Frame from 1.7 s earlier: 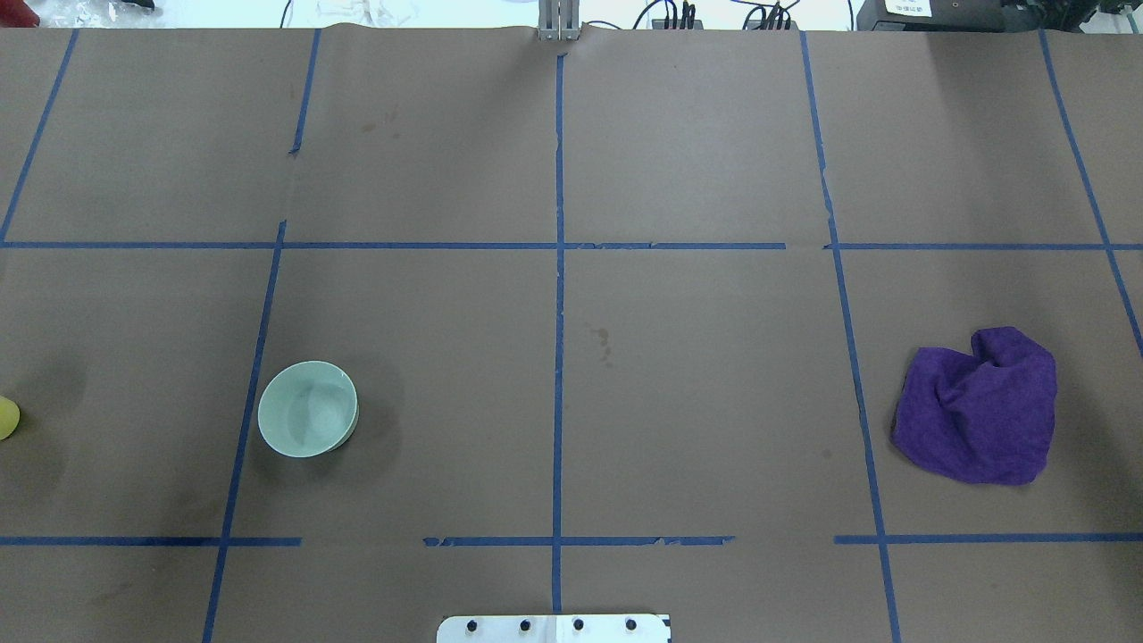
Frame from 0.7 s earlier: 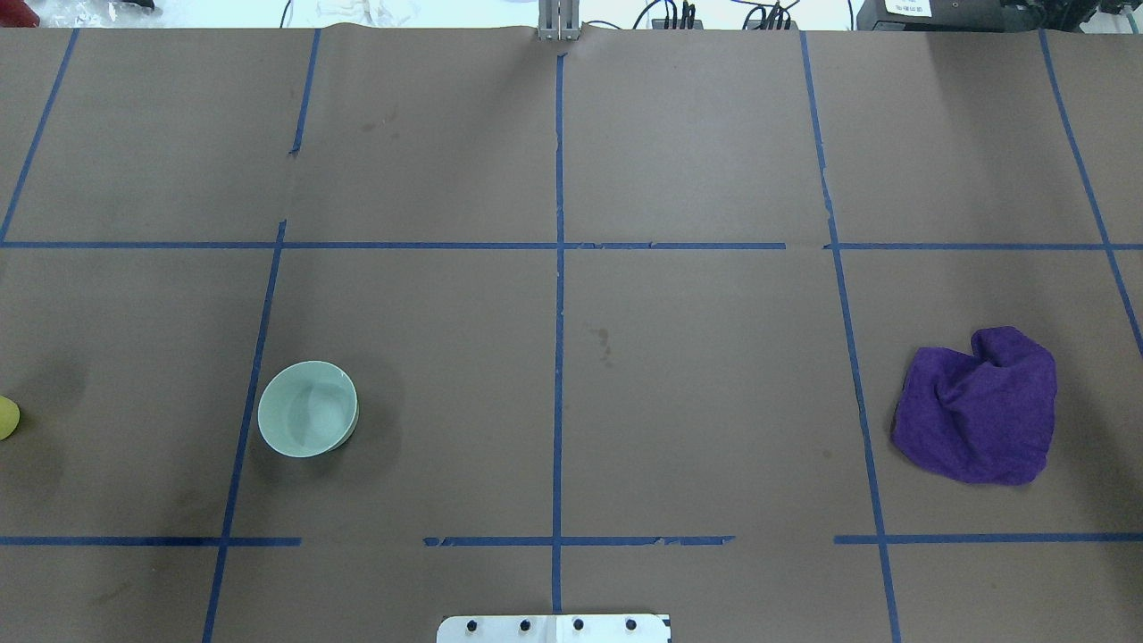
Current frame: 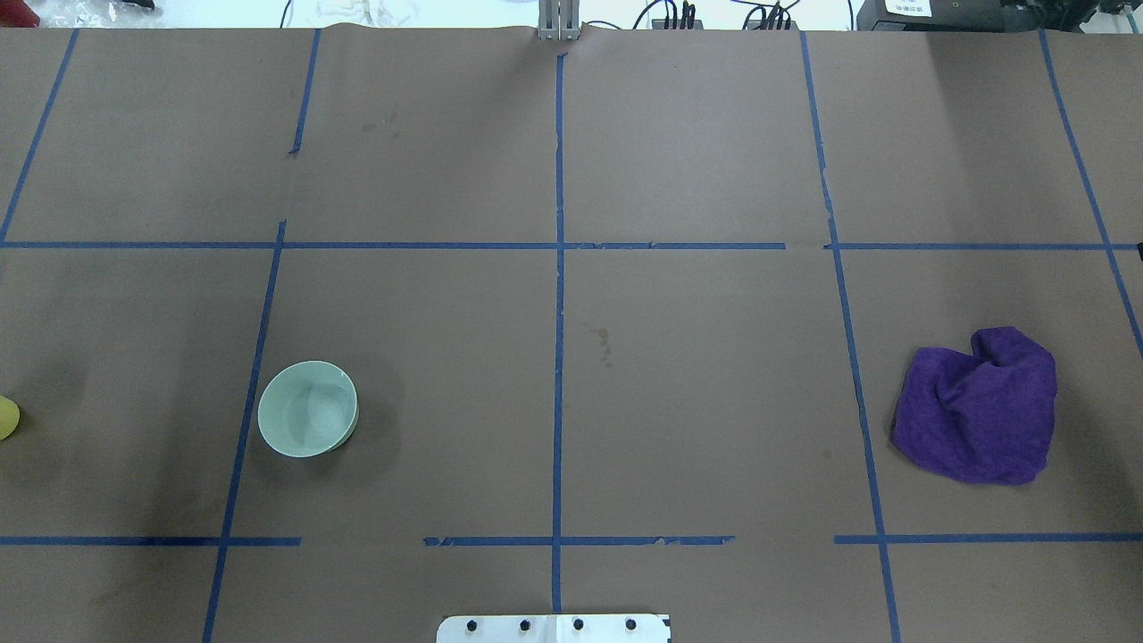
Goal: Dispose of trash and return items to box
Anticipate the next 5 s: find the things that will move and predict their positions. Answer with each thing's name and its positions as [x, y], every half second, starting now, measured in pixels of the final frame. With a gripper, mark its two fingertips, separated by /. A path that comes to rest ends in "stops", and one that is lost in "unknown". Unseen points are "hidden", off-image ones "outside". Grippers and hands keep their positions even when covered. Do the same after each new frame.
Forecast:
right gripper: outside outside [1129, 265]/[1141, 269] [1129, 268]/[1141, 272] [1128, 272]/[1141, 276] [1120, 274]/[1141, 277] [1110, 277]/[1141, 281] [1095, 283]/[1141, 288] [1078, 293]/[1139, 297] [1072, 296]/[1135, 300] [1048, 311]/[1114, 315]

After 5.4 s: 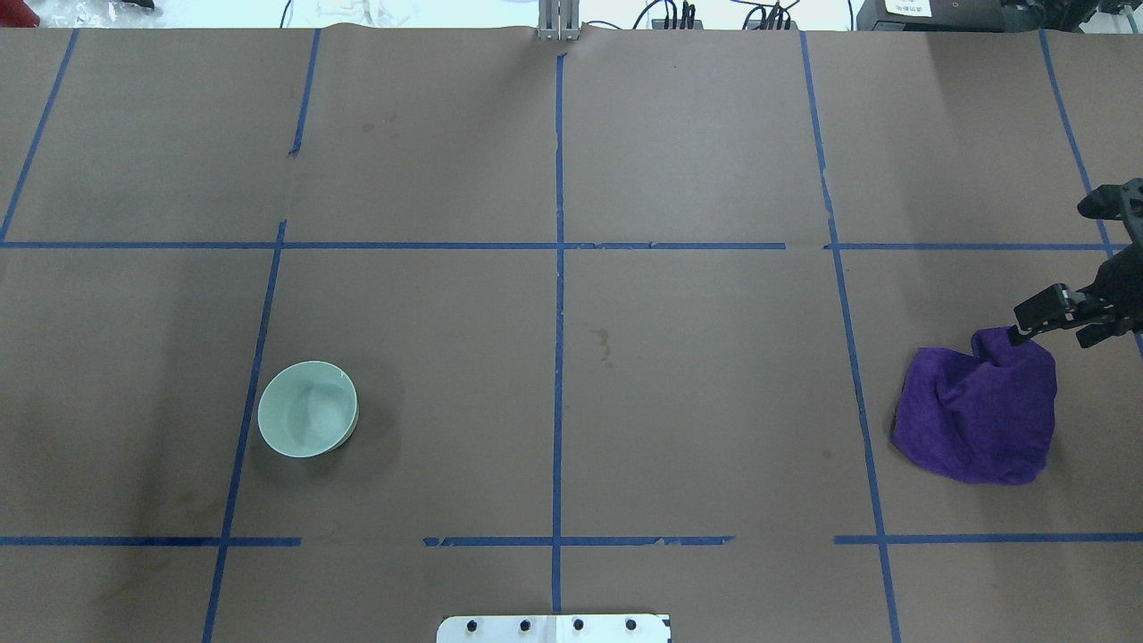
purple cloth: [977, 407] [993, 384] [1009, 361] [1063, 329] [1132, 300] hidden hidden hidden hidden hidden hidden
pale green bowl: [307, 409] [307, 409] [307, 409] [307, 409] [307, 409] [307, 409] [307, 409] [307, 409] [312, 418] [302, 404] [161, 353]
left gripper: outside outside outside [142, 275]/[84, 271] [244, 355]/[191, 350] [273, 387]/[226, 382] [288, 406]/[244, 401] [300, 420]/[258, 415] [295, 422]/[270, 419] [274, 401]/[261, 398] [136, 346]/[123, 344]
right gripper: [1013, 336]/[1082, 341] [1035, 326]/[1082, 331] [1057, 316]/[1081, 320] [1070, 311]/[1080, 314] outside outside outside outside outside outside outside

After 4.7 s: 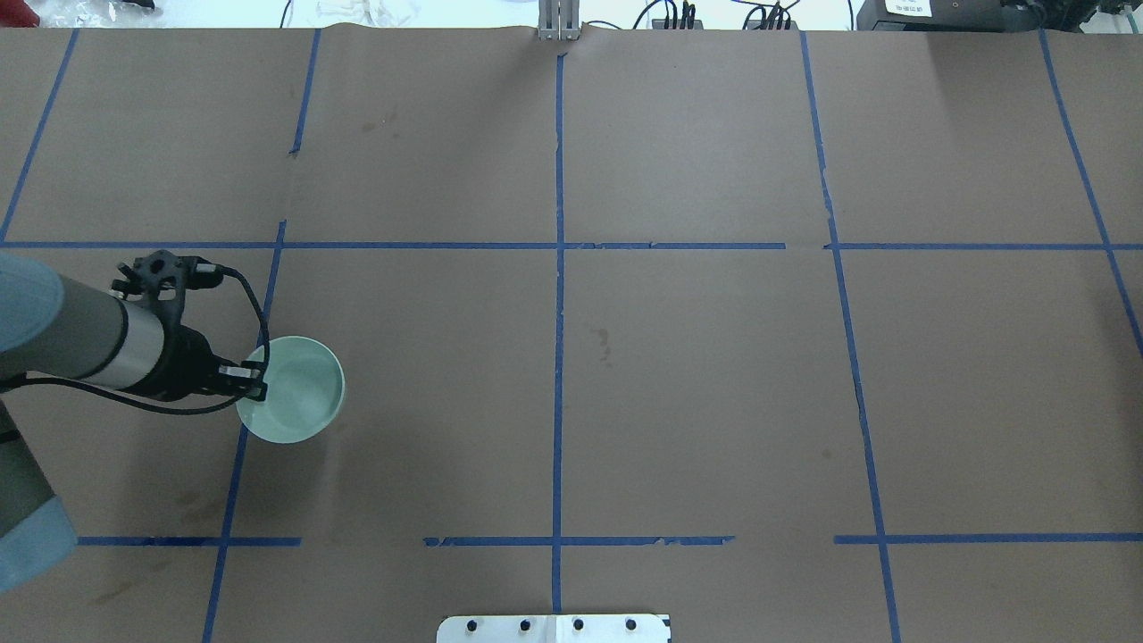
pale green bowl: [291, 389] [88, 333] hidden hidden hidden hidden hidden hidden hidden hidden hidden
left gripper: [263, 386]/[250, 382] [66, 324]/[52, 322] outside outside outside outside outside outside outside outside outside

